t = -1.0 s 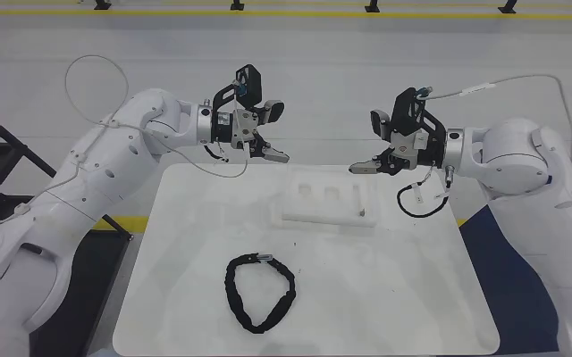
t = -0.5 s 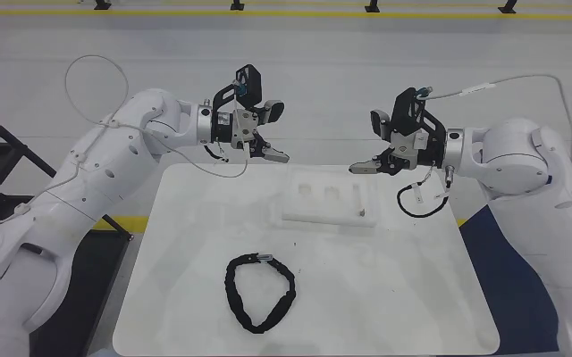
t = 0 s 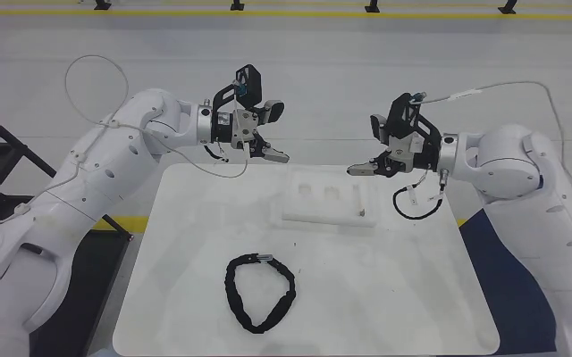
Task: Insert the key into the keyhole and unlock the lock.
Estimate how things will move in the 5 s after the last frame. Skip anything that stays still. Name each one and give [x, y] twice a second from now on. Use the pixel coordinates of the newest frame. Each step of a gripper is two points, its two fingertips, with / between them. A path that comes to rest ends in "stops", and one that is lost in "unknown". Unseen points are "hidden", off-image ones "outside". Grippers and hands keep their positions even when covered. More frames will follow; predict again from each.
small metal key: [362, 212] [362, 212] [362, 212] [362, 212] [362, 212] [362, 212] [362, 211] [360, 206] [358, 200] [362, 193] [374, 183]
right gripper: [348, 171]/[372, 117] [351, 179]/[371, 159] [349, 189]/[362, 189] [345, 195]/[357, 197] [347, 197]/[358, 200] [351, 201]/[360, 208] [355, 204]/[361, 213] [355, 201]/[360, 208] [356, 197]/[359, 202] [361, 192]/[364, 194] [375, 184]/[379, 183]

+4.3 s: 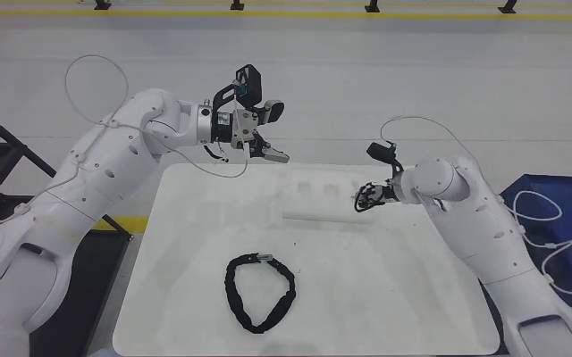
small metal key: [357, 197] [369, 187] [382, 177] [392, 169] [392, 169] [392, 169] [392, 169] [392, 169] [392, 169] [392, 169] [379, 182]
black chain lock: [259, 292] [259, 292] [259, 292] [259, 292] [259, 292] [259, 292] [259, 292] [259, 292] [259, 292] [261, 288] [267, 274]
left gripper: [288, 160]/[282, 105] [288, 160]/[282, 105] [288, 160]/[282, 105] [284, 167]/[279, 114] [267, 207]/[263, 159] [258, 248]/[260, 202] [254, 261]/[258, 214] [255, 273]/[260, 227] [258, 282]/[265, 238] [268, 261]/[269, 240] [281, 241]/[278, 233]
right gripper: [356, 195]/[358, 199] [370, 187]/[373, 187] [384, 180]/[388, 175] [395, 173]/[399, 166] [395, 173]/[399, 166] [395, 173]/[399, 166] [395, 173]/[399, 166] [395, 173]/[399, 166] [395, 173]/[399, 166] [395, 173]/[399, 166] [383, 186]/[387, 178]

